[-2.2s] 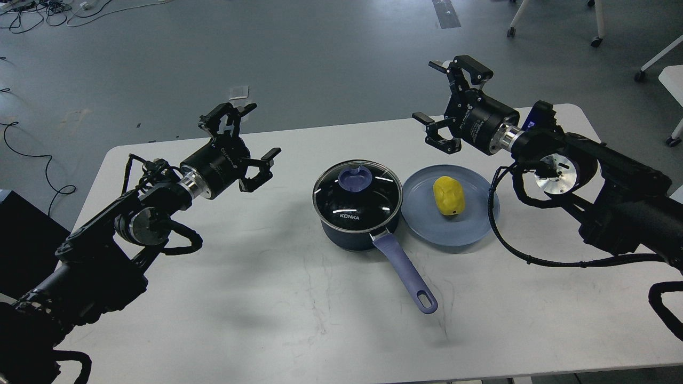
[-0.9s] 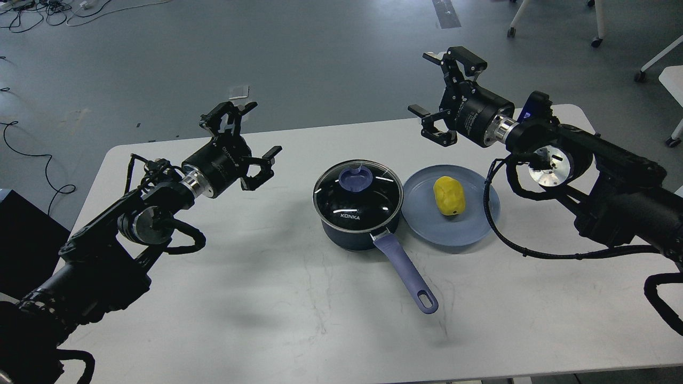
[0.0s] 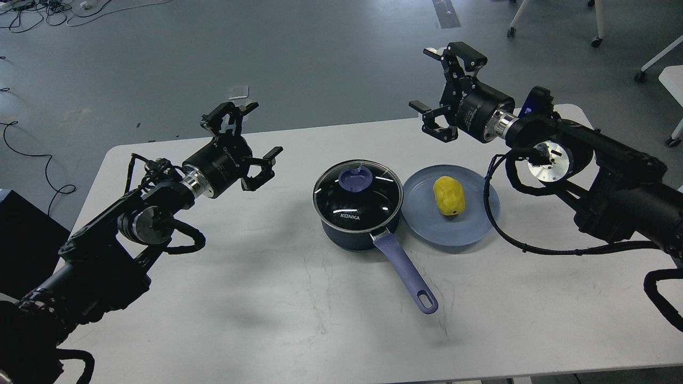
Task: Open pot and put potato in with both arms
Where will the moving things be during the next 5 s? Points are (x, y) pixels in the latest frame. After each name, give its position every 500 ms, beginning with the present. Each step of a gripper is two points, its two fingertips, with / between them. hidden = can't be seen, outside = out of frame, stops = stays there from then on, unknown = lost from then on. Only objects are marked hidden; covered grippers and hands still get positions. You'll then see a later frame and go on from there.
glass lid with blue knob: (357, 196) (357, 196) (357, 196) (357, 196) (357, 196) (357, 196) (357, 196) (358, 197) (360, 195) (355, 182) (341, 164)
robot's left gripper: (256, 103)/(280, 143) (264, 104)/(283, 145) (306, 76)/(291, 100) (397, 172)/(370, 135) (393, 196)/(369, 158) (383, 193)/(357, 160) (377, 198)/(352, 166) (376, 199)/(358, 176) (375, 193)/(358, 173) (367, 177)/(349, 158) (357, 159)/(339, 139)
robot's right gripper: (423, 51)/(409, 100) (420, 61)/(408, 109) (467, 29)/(443, 77) (506, 40)/(478, 85) (522, 44)/(493, 89) (521, 50)/(493, 94) (522, 53)/(494, 97) stops

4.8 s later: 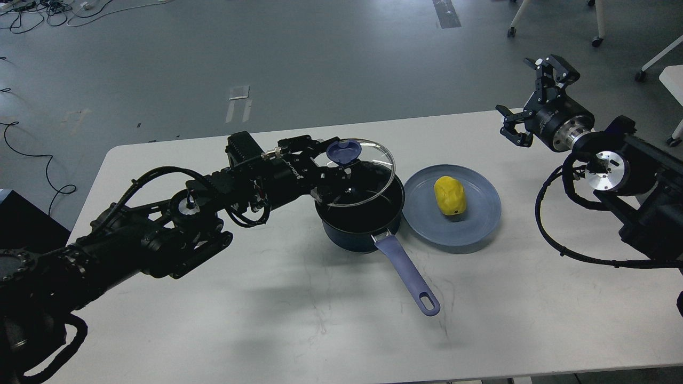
glass lid with blue knob: (351, 173) (323, 148) (286, 160) (251, 186) (232, 211) (227, 229) (235, 237) stops
robot's left gripper: (363, 168)/(345, 148) (331, 141)/(312, 122) (295, 123)/(274, 104) (260, 165)/(239, 149) (243, 203)/(223, 189) (237, 219)/(216, 206) (247, 233)/(221, 217) (228, 182)/(195, 170) (217, 26)/(195, 47) (210, 17)/(234, 64) (203, 29)/(234, 75)
robot's right gripper: (524, 60)/(497, 103) (524, 57)/(497, 100) (522, 56)/(495, 99) (527, 54)/(500, 97) (527, 53)/(501, 97) (529, 54)/(503, 98) (532, 60)/(507, 104) (537, 54)/(512, 98) (535, 23)/(509, 71) (506, 17)/(492, 66) (445, 33)/(465, 59)

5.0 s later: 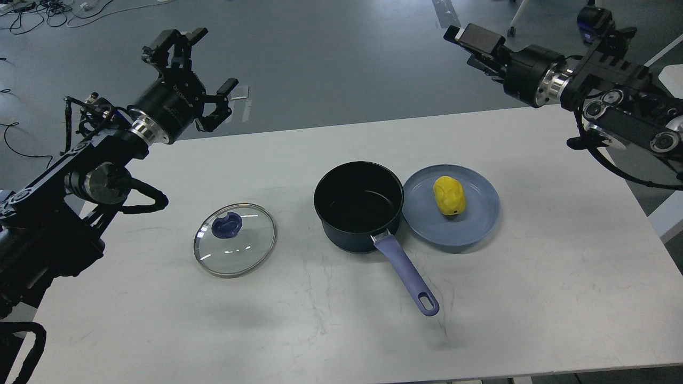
yellow potato: (449, 196) (449, 196) (449, 196) (448, 196) (444, 196) (443, 196) (437, 182) (415, 73) (358, 124) (350, 148) (348, 172)
robot's left gripper: (203, 29)/(234, 75) (203, 32)/(233, 78) (204, 35)/(234, 81) (185, 30)/(217, 76) (167, 24)/(202, 70) (163, 23)/(199, 69) (165, 24)/(200, 70) (165, 21)/(200, 68) (168, 21)/(203, 67) (165, 19)/(200, 66) (156, 19)/(192, 66)
robot's right gripper: (444, 36)/(465, 61) (442, 113)/(473, 109) (432, 162)/(462, 149) (437, 190)/(466, 178) (421, 201)/(449, 189) (425, 200)/(447, 190) (426, 194)/(436, 189) (407, 87)/(416, 81) (347, 134)/(354, 127) (334, 166)/(342, 156) (334, 189)/(357, 162)

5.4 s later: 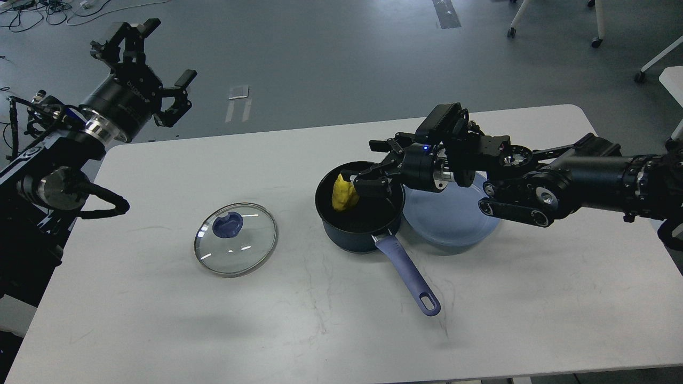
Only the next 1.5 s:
yellow potato: (346, 192) (371, 205) stops
robot's left gripper: (156, 20)/(193, 66) (176, 23)/(211, 69) (206, 28)/(240, 73) (217, 53)/(250, 95)
robot's right gripper: (344, 174)/(370, 148) (364, 33)/(388, 60) outside/(411, 48) (407, 30)/(397, 80)

